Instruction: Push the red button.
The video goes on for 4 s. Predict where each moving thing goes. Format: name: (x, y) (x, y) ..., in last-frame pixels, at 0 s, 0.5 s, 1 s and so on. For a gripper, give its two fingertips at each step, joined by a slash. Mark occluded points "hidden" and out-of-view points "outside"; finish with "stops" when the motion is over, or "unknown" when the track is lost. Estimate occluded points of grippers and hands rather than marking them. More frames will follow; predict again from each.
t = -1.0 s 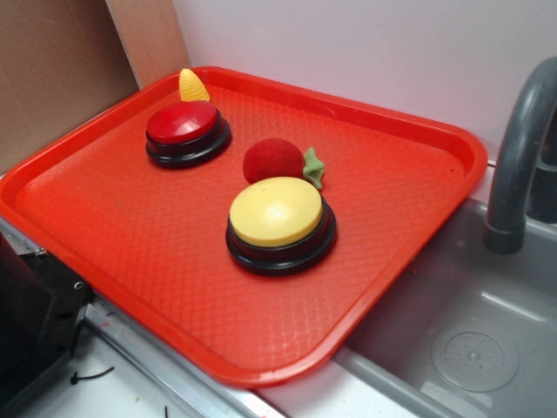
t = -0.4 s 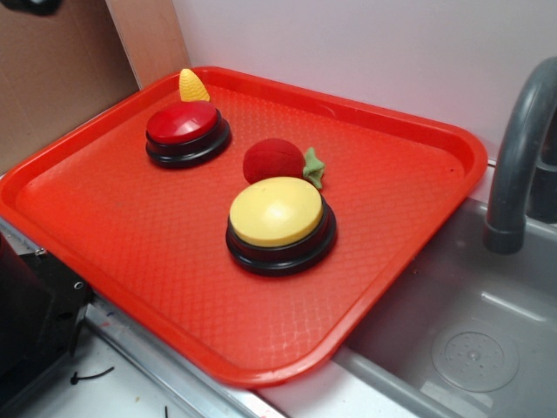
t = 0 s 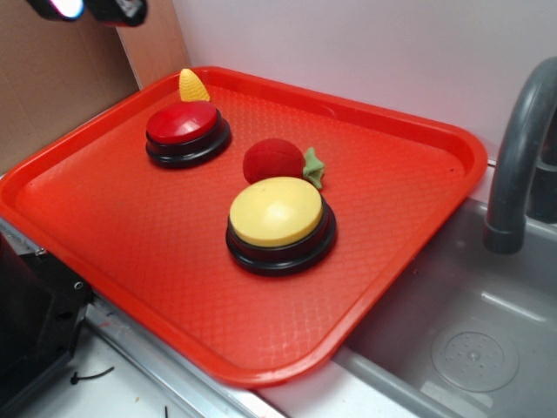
robot's right gripper: (86, 18)/(137, 21) (140, 74)/(189, 82) (148, 113)/(194, 123) (158, 118)/(204, 129) (123, 100)/(171, 114) (93, 75)/(141, 89) (73, 61)/(123, 73) (59, 37)/(111, 48) (53, 18)/(107, 26)

